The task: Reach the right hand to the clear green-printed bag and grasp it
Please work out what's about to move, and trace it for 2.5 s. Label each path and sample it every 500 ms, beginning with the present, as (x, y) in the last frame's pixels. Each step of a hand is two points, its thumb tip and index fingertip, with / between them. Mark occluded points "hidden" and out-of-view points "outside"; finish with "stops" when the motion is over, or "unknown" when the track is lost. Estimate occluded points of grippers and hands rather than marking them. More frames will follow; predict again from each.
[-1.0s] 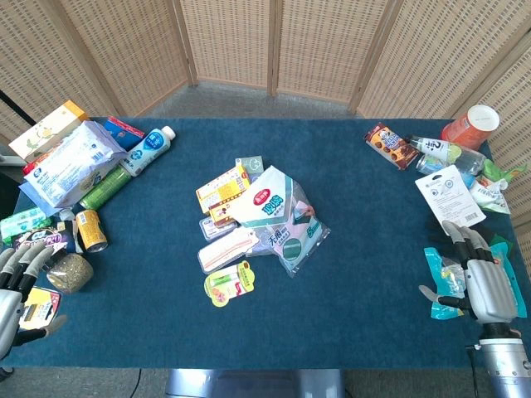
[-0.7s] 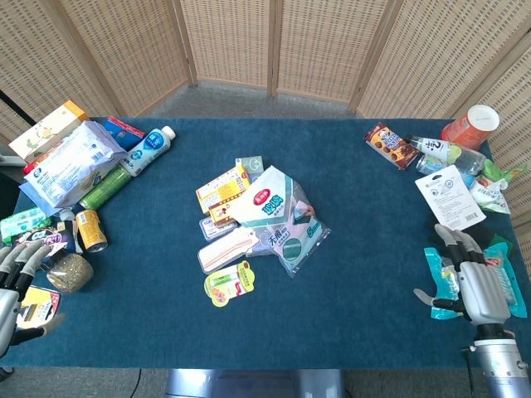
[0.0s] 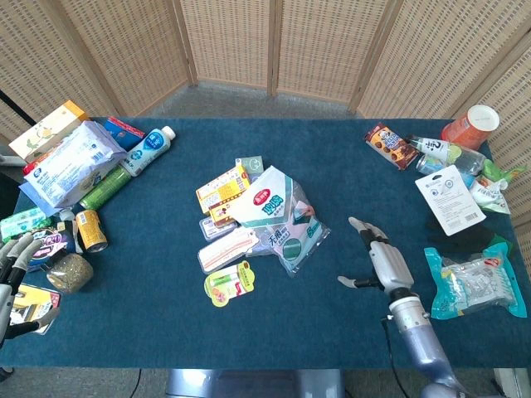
clear green-printed bag: (280, 219) (280, 219) (278, 219) (273, 222) (269, 226) (278, 242)
flat pink-and-white case: (228, 249) (228, 249) (228, 249) (228, 249) (227, 248) (217, 249)
left robot hand: (58, 309)/(41, 241) (54, 307)/(34, 240) stops
right robot hand: (338, 278)/(349, 218) (305, 259)/(316, 204) (292, 252)/(300, 193) (286, 254)/(295, 200) (276, 251)/(293, 199) (285, 240)/(295, 218)

